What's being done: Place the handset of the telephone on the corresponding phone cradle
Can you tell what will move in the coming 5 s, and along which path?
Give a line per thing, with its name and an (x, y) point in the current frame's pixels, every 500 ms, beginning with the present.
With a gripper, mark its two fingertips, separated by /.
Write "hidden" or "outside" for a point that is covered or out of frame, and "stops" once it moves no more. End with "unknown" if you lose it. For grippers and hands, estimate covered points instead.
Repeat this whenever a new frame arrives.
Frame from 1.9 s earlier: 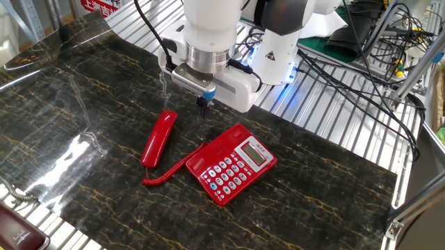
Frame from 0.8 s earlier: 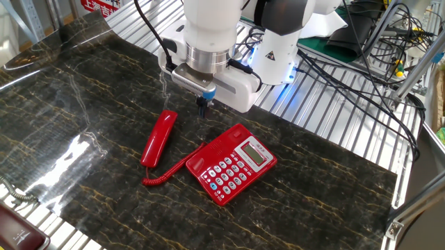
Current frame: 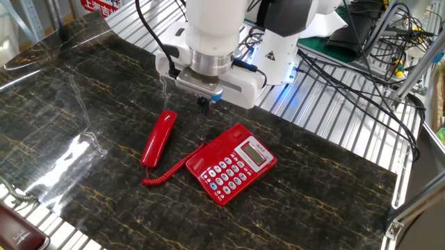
gripper: (203, 113)/(203, 113) (206, 110)/(206, 110) (206, 110)/(206, 110) (206, 110)/(207, 110) (206, 110)/(206, 110) (204, 113)/(204, 113) (198, 122)/(198, 122) (186, 129)/(186, 129) (180, 130)/(180, 130) stops

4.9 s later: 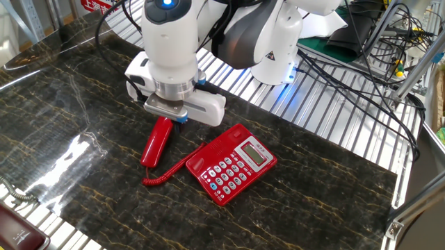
gripper: (179, 129)/(179, 129) (178, 129)/(178, 129) (179, 126)/(179, 126) (171, 119)/(171, 119) (166, 119)/(166, 119) (164, 120)/(164, 120) (162, 119)/(162, 119) stops

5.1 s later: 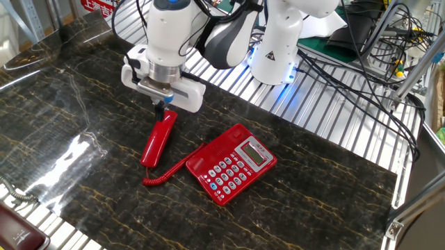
gripper: (160, 119)/(160, 119) (163, 120)/(163, 120) (163, 120)/(163, 120) (163, 120)/(163, 120) (163, 120)/(163, 120) (151, 115)/(178, 124) (152, 117)/(178, 127) (152, 121)/(178, 131) (150, 125)/(177, 134) (148, 126)/(174, 134) (147, 127)/(173, 135)

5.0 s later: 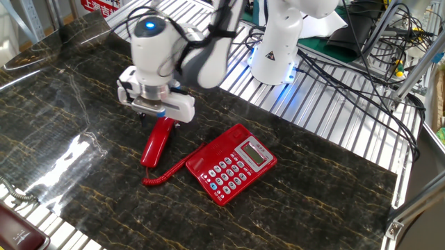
red telephone handset: (159, 139) (159, 139) (159, 139) (159, 139) (158, 139) (158, 139) (158, 139) (156, 138) (156, 138) (154, 135) (158, 124)
gripper: (147, 127)/(173, 135) (147, 128)/(172, 135) (151, 125)/(177, 133) (150, 126)/(176, 134) (149, 126)/(175, 135) (149, 126)/(175, 135) (149, 126)/(175, 135) (149, 126)/(175, 135) (149, 126)/(175, 135) (155, 128)/(168, 132) (157, 116)/(170, 123)

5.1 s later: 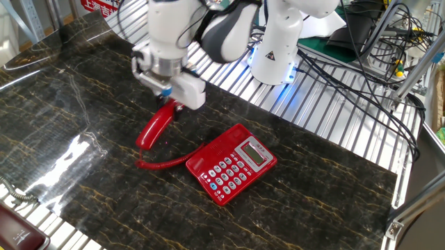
red telephone handset: (159, 122) (169, 117) (178, 126) (176, 134) (174, 136) (174, 135) (175, 137) (181, 137) (191, 137) (201, 138) (204, 138)
gripper: (161, 113)/(173, 120) (174, 107)/(185, 115) (182, 112)/(193, 121) (183, 122)/(192, 132) (183, 123)/(192, 133) (182, 122)/(191, 133) (180, 122)/(192, 132) (188, 121)/(199, 131) (206, 119)/(216, 129) (207, 125)/(216, 135) (212, 127)/(221, 138)

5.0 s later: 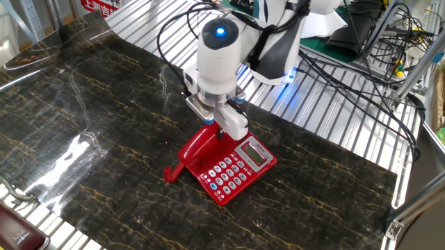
red telephone handset: (204, 138) (207, 140) (204, 144) (205, 146) (207, 144) (210, 140) (212, 138) (211, 143) stops
gripper: (209, 126)/(219, 136) (213, 128)/(222, 139) (211, 133)/(220, 144) (211, 133)/(220, 144) (211, 133)/(221, 144) (214, 130)/(224, 141) (218, 127)/(227, 138) (216, 132)/(226, 143) stops

